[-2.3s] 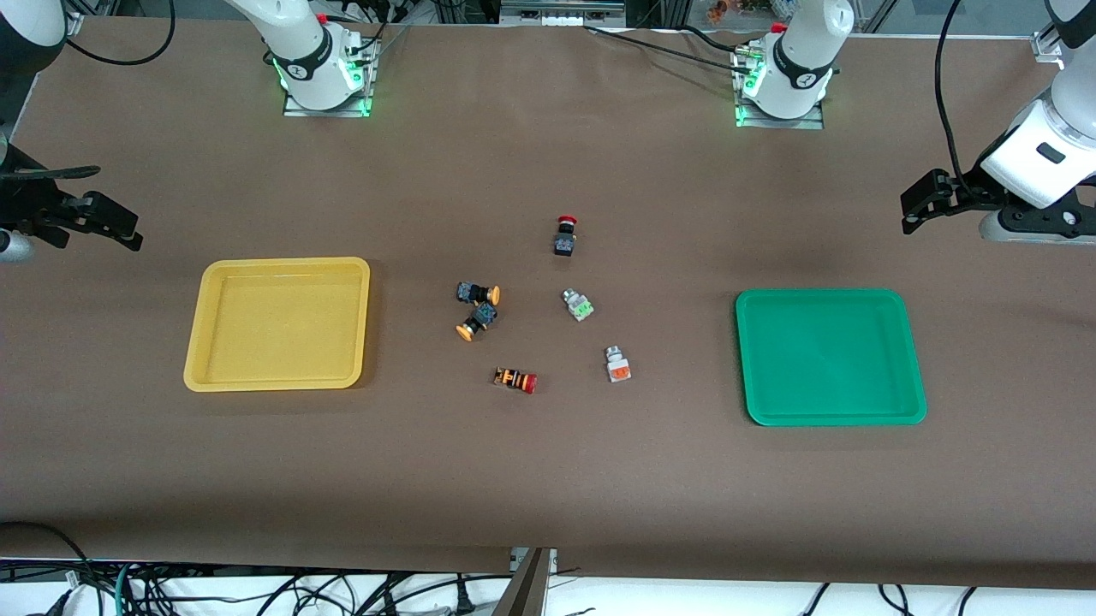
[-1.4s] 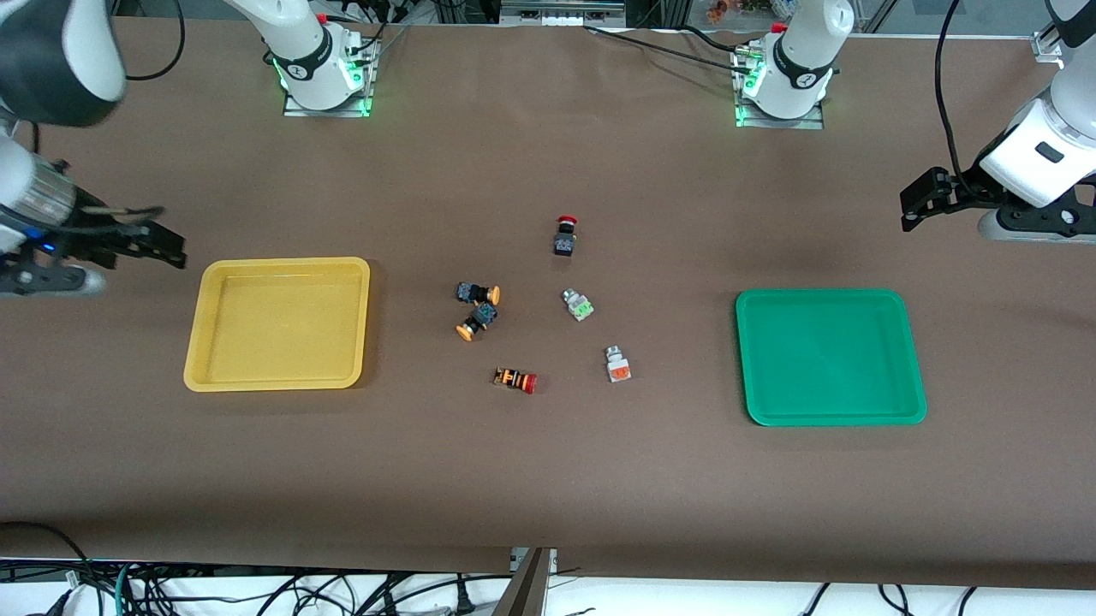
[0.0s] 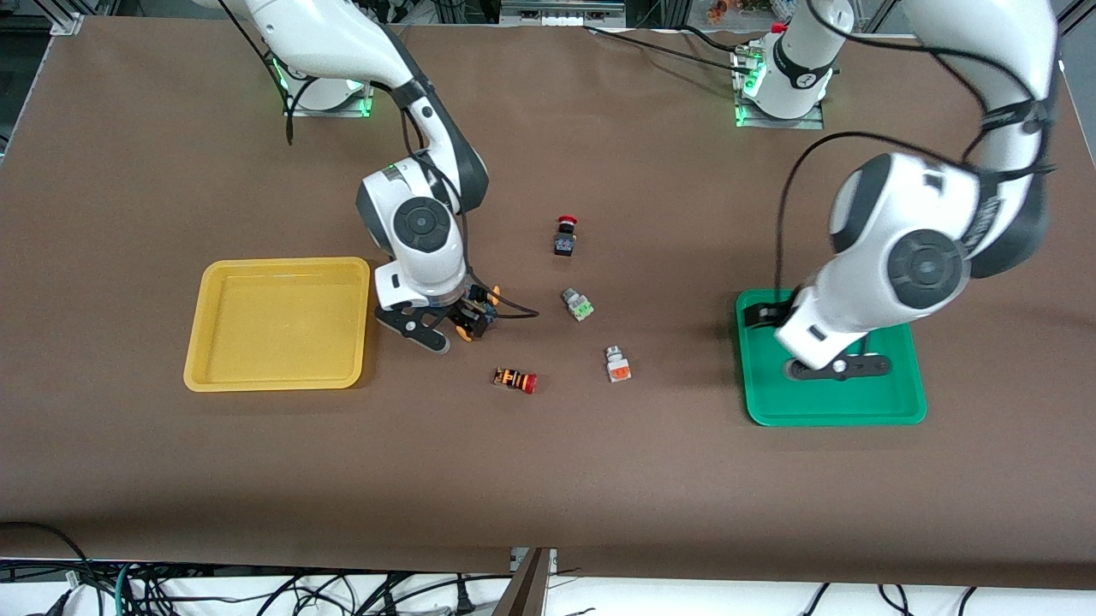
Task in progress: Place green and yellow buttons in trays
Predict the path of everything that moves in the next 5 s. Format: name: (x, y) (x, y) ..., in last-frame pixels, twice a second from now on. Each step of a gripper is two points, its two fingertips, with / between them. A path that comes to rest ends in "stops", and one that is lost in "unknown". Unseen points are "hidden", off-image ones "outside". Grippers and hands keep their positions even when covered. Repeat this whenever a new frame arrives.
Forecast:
yellow-capped black button: (474, 322) (474, 322) (474, 322) (474, 322) (474, 322) hidden (301, 328) (255, 319) (239, 316) stops
white button with orange end: (616, 363) (616, 363) (616, 363) hidden hidden hidden hidden hidden hidden (783, 352) (783, 352)
robot's left gripper: (755, 322)/(810, 319) (637, 357)/(682, 340) (607, 364)/(647, 344) (601, 370)/(640, 353) (602, 367)/(621, 360) (621, 362)/(640, 356) (738, 361)/(761, 362) (781, 352)/(801, 354) (766, 350)/(804, 355) (664, 333)/(711, 324) (569, 325)/(609, 303)
robot's right gripper: (426, 311)/(466, 333) (448, 320)/(481, 347) (456, 328)/(486, 354) (465, 337)/(480, 350) (463, 339)/(478, 349) (387, 361)/(408, 365) (298, 359)/(320, 359) (255, 342)/(276, 340) (220, 335)/(250, 331) (215, 351)/(264, 345) (323, 331)/(369, 341)

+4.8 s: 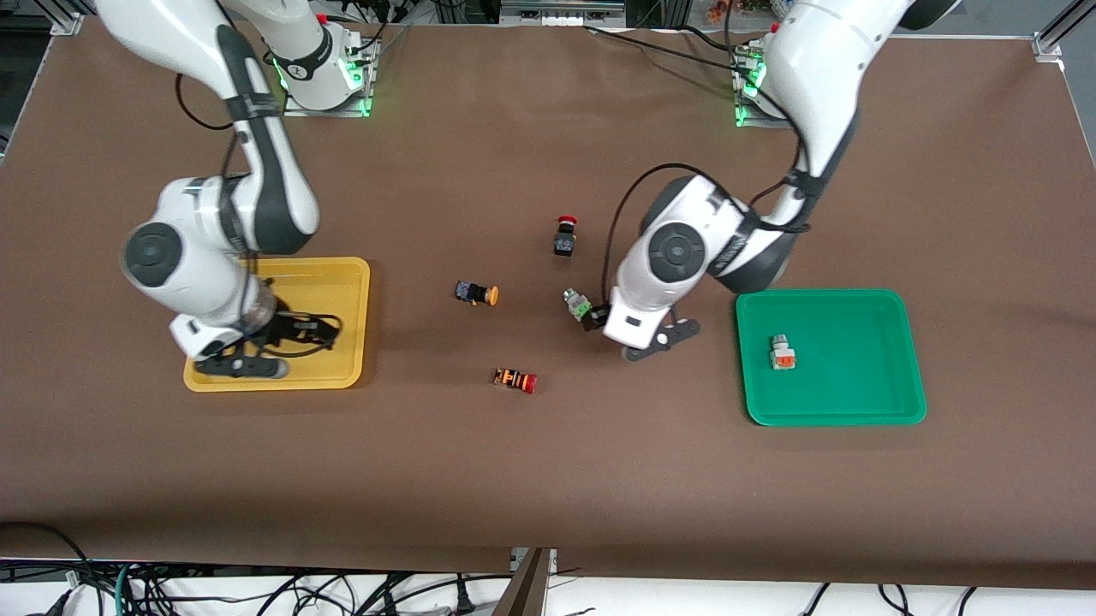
yellow-capped black button: (478, 293) (478, 293) (478, 293) (479, 293) (480, 294) (481, 294) (467, 299) (450, 303) (429, 305) (407, 308) (386, 310)
white button with green end: (579, 305) hidden hidden hidden hidden (849, 352) (841, 356) stops
robot's left gripper: (593, 324)/(635, 305) (560, 322)/(597, 301) (562, 312)/(583, 301) (596, 320)/(614, 311) (719, 335)/(741, 331) (838, 350)/(860, 353) (824, 358)/(852, 364) (844, 346)/(901, 361) (910, 271)/(985, 283) (902, 236)/(974, 241) (899, 227)/(970, 231)
robot's right gripper: (279, 343)/(327, 346) (385, 309)/(423, 333) (429, 298)/(446, 338) (466, 287)/(470, 330) (470, 285)/(471, 327) (478, 282)/(480, 314) (485, 289)/(489, 303) (419, 306)/(429, 319) (390, 304)/(402, 316) (390, 304)/(402, 316) (363, 301)/(377, 311)

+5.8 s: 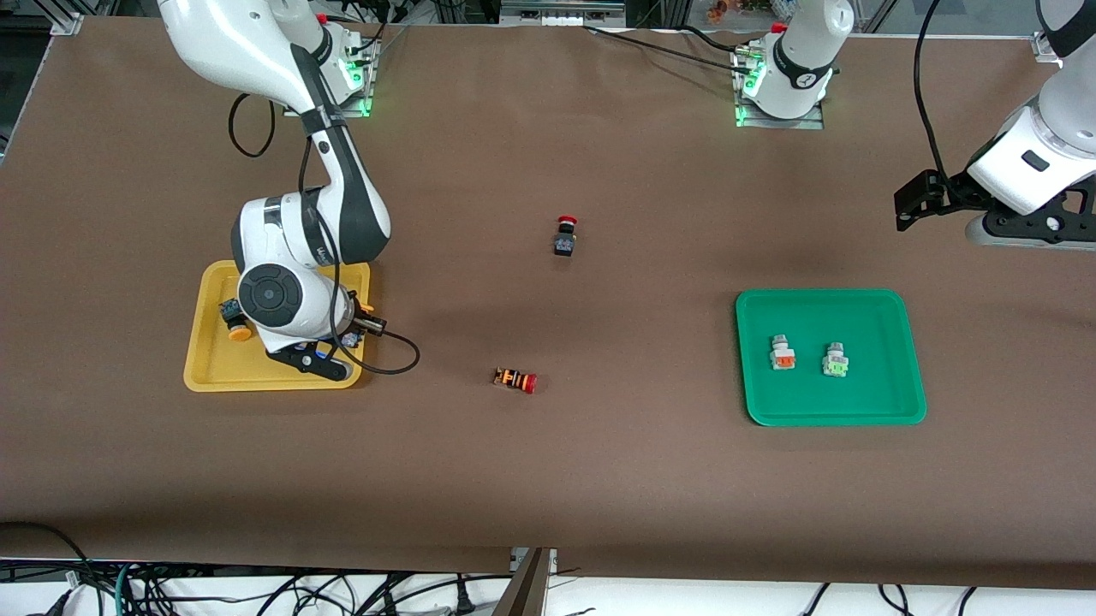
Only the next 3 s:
yellow-capped black button: (349, 313) (349, 313) hidden (248, 361) (260, 346) (272, 330) (279, 320)
robot's right gripper: (361, 304)/(375, 313) (350, 317)/(366, 323) (344, 325)/(360, 330) (244, 353)/(262, 355) (264, 338)/(280, 340) (270, 317)/(288, 320) (242, 337)/(288, 342)

